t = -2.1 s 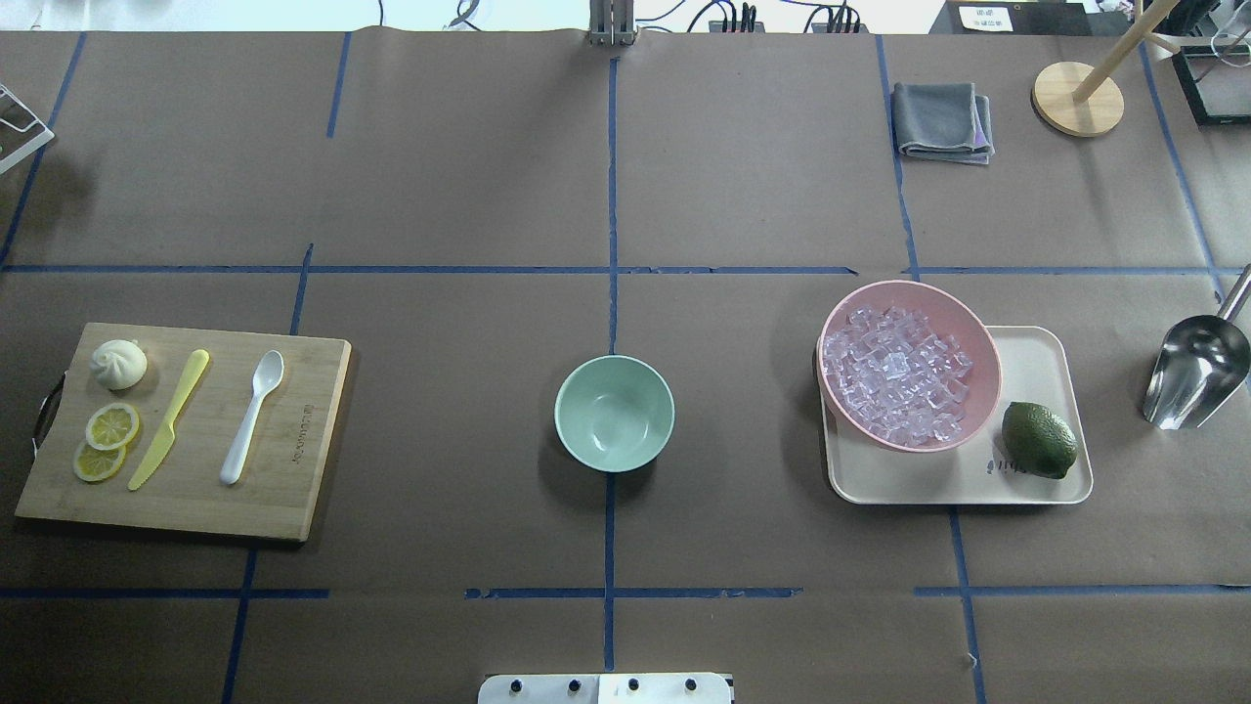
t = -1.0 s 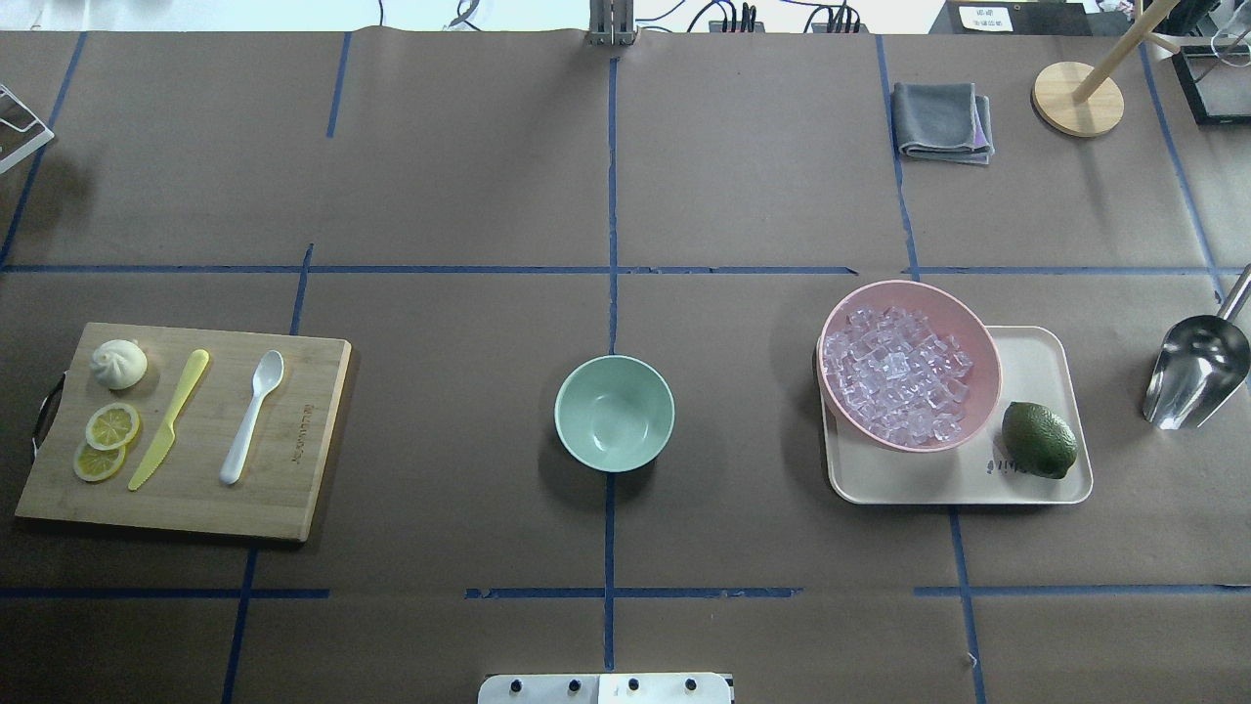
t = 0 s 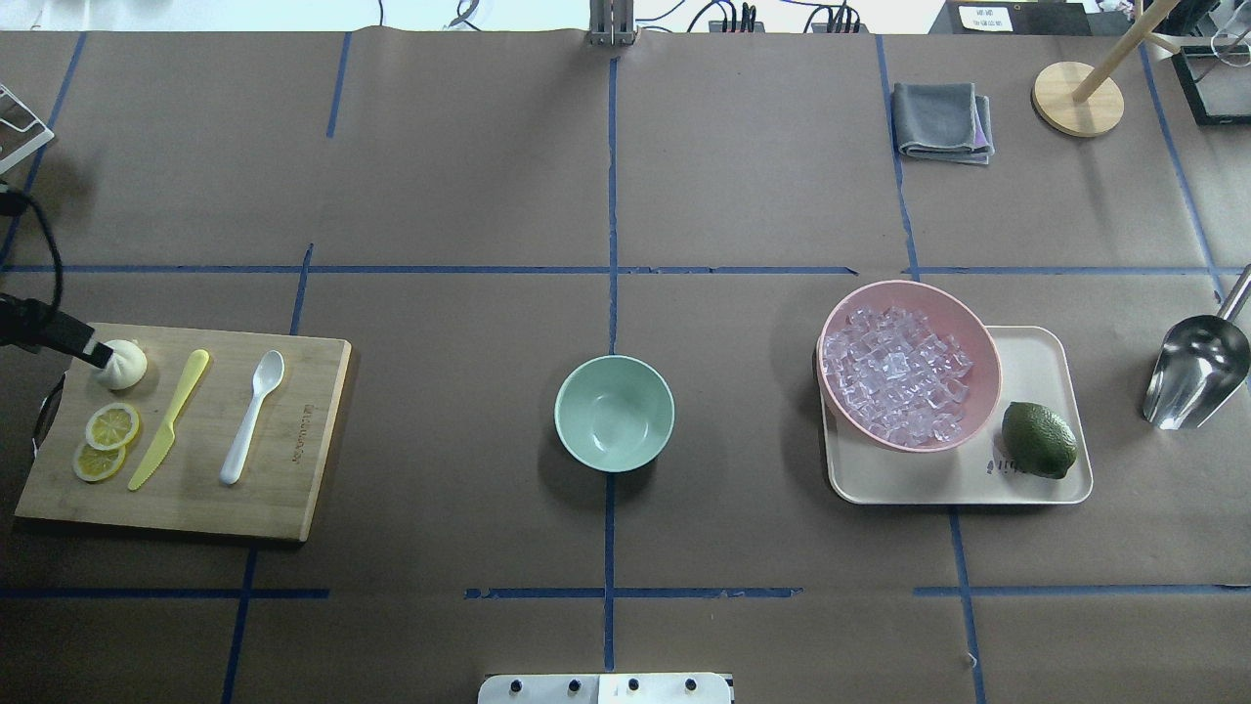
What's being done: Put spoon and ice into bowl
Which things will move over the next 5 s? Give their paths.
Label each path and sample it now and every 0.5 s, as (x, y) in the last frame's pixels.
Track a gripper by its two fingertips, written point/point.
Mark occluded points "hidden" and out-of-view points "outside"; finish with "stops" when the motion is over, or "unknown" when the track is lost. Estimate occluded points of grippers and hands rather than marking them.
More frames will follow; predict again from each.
white plastic spoon: (252, 413) (252, 413) (252, 413) (252, 413) (252, 413) (253, 413) (254, 414) (265, 416) (297, 412) (441, 388) (570, 396)
robot's left gripper: (43, 345)/(105, 359) (189, 368)/(254, 387) (225, 387)/(286, 410) (231, 395)/(286, 416) (241, 402)/(278, 417) (245, 405)/(274, 417) (250, 411)/(268, 418) (256, 414)/(266, 418) (291, 410)/(302, 413) (443, 389)/(456, 391) (569, 392)/(582, 393)

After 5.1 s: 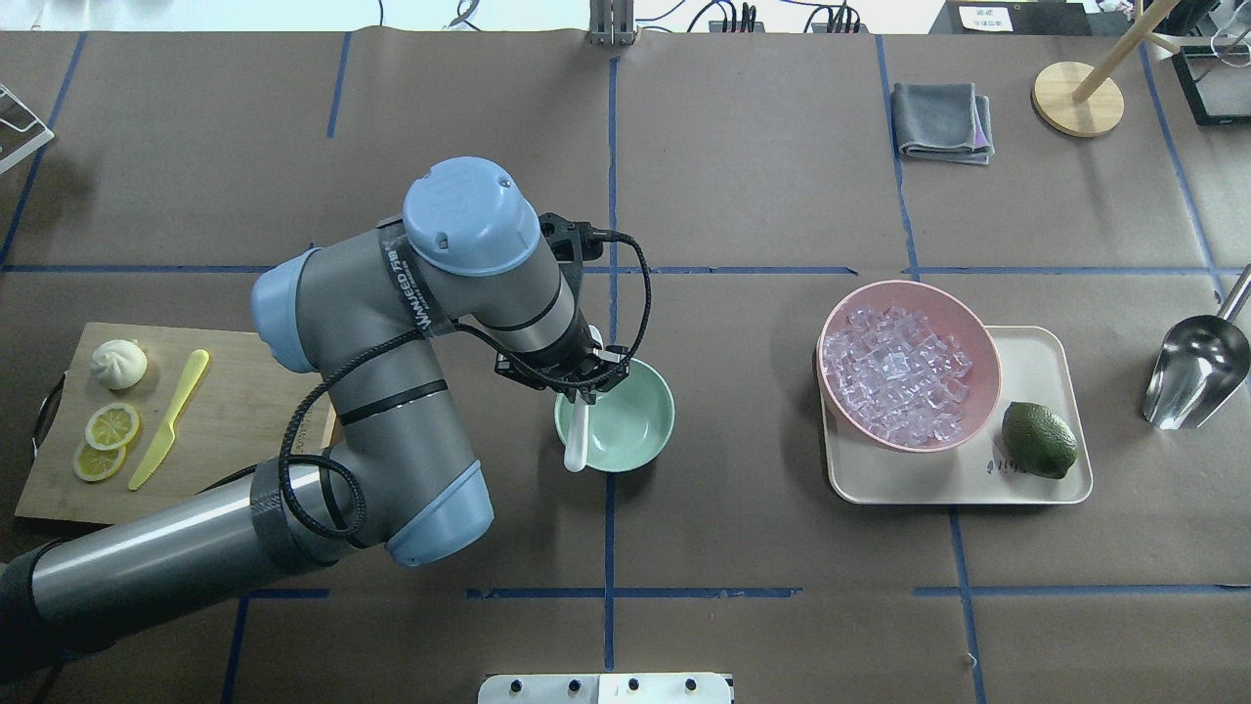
white plastic spoon: (584, 397) (600, 426) (605, 438) stops
robot's left gripper: (575, 395)/(588, 396) (599, 421)/(611, 422) (593, 428)/(622, 430) (573, 409)/(638, 413) (456, 333)/(521, 335) (296, 293)/(358, 301) (175, 296)/(235, 309) (166, 297)/(228, 310) stops
robot's right gripper: outside outside outside outside (1164, 316)/(1238, 317) (969, 300)/(1042, 312) (846, 341)/(920, 346) (842, 368)/(911, 370) (856, 365)/(919, 366) (865, 367)/(914, 368) (877, 367)/(895, 367)

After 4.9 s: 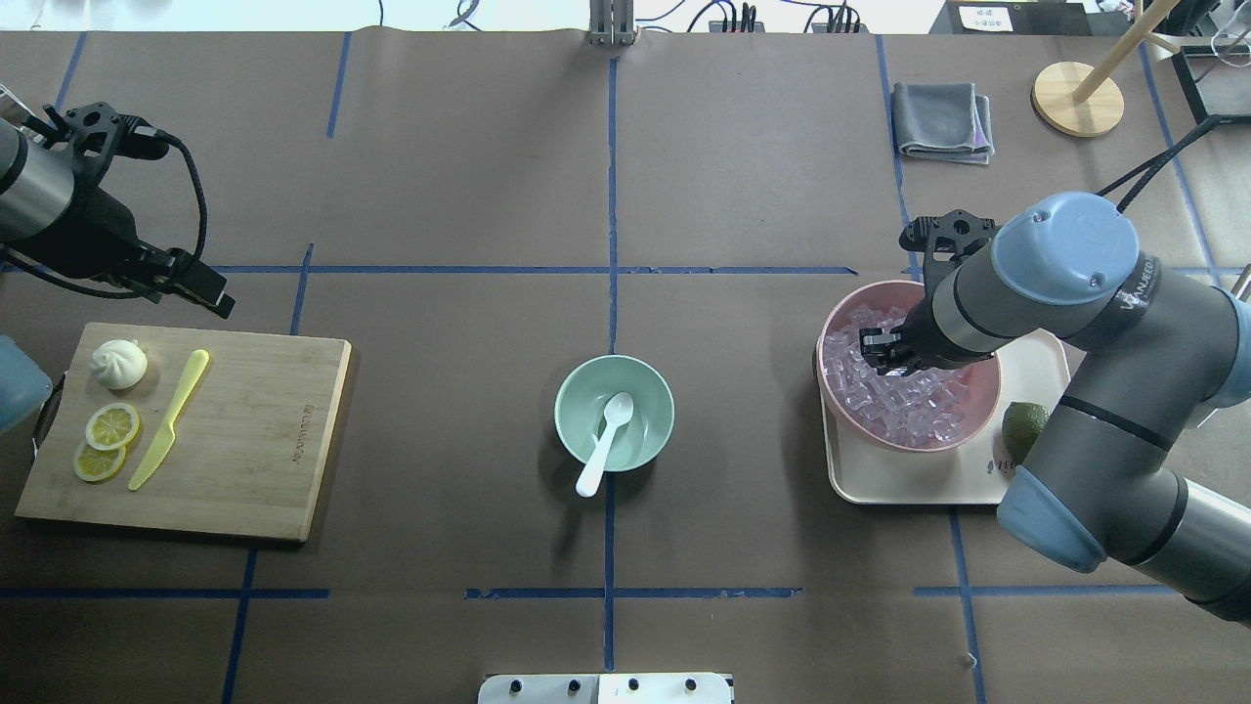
clear ice cube: (876, 366) (832, 348) (693, 363) (643, 378) (627, 392) (611, 406) stops
robot's left gripper: (165, 295)/(229, 309) (162, 293)/(226, 307) (113, 290)/(177, 308) (99, 289)/(163, 308) (98, 289)/(163, 308) (51, 286)/(114, 310) outside outside outside outside outside
robot's right gripper: (878, 368)/(896, 368) (836, 349)/(854, 350) (694, 370)/(713, 374) (616, 381)/(634, 387) (591, 384)/(648, 400) (712, 331)/(788, 357) (983, 267)/(1058, 283) (1215, 281)/outside outside outside outside

